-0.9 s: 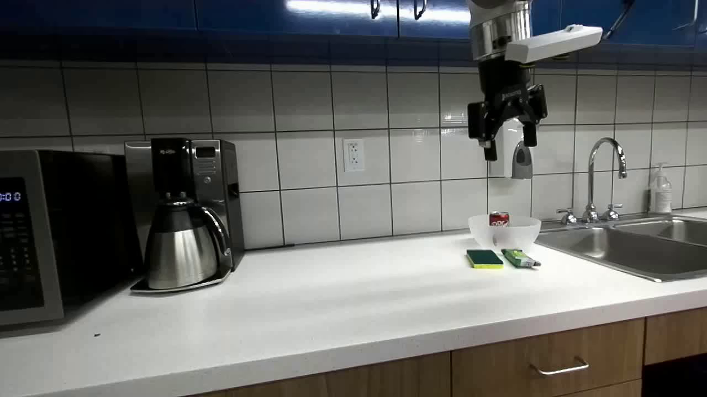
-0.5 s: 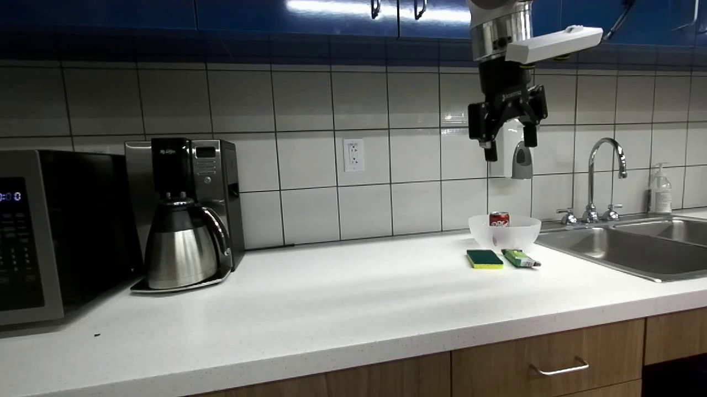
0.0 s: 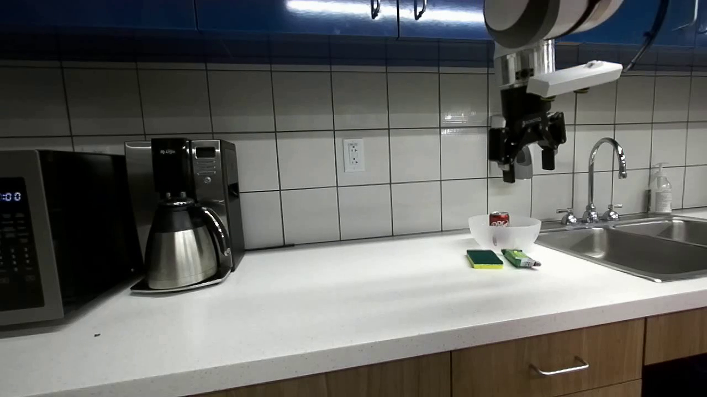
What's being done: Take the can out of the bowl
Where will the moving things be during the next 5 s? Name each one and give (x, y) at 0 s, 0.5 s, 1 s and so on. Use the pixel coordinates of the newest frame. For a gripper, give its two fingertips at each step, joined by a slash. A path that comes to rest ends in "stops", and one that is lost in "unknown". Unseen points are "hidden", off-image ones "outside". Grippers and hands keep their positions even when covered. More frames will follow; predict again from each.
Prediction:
gripper: (545, 169)/(512, 182) (562, 197)/(529, 210) (555, 201)/(523, 213) (547, 204)/(514, 212) (535, 211)/(503, 216) (527, 218)/(496, 223) (521, 221)/(491, 226) (516, 223)/(488, 228) (515, 225)/(486, 230) (512, 226)/(491, 230) (512, 225)/(492, 229)

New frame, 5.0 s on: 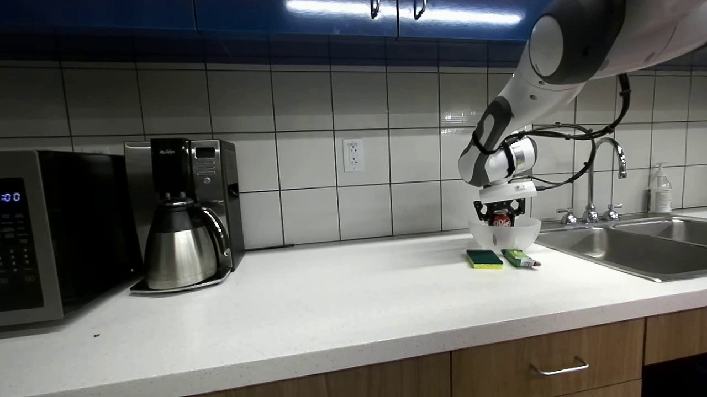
red Dr Pepper can: (502, 227) (497, 213) (498, 197) (500, 197) (503, 207) (507, 222) (514, 246) (518, 253) (518, 264) stops
gripper: (512, 225)/(492, 229) (507, 209)/(488, 213) (509, 196)/(489, 200) (511, 192)/(490, 196) (513, 193)/(490, 198) (517, 224)/(493, 229) (524, 242)/(501, 250) (527, 248)/(504, 256) (527, 257)/(503, 265) (532, 245)/(497, 257) (537, 214)/(502, 226)

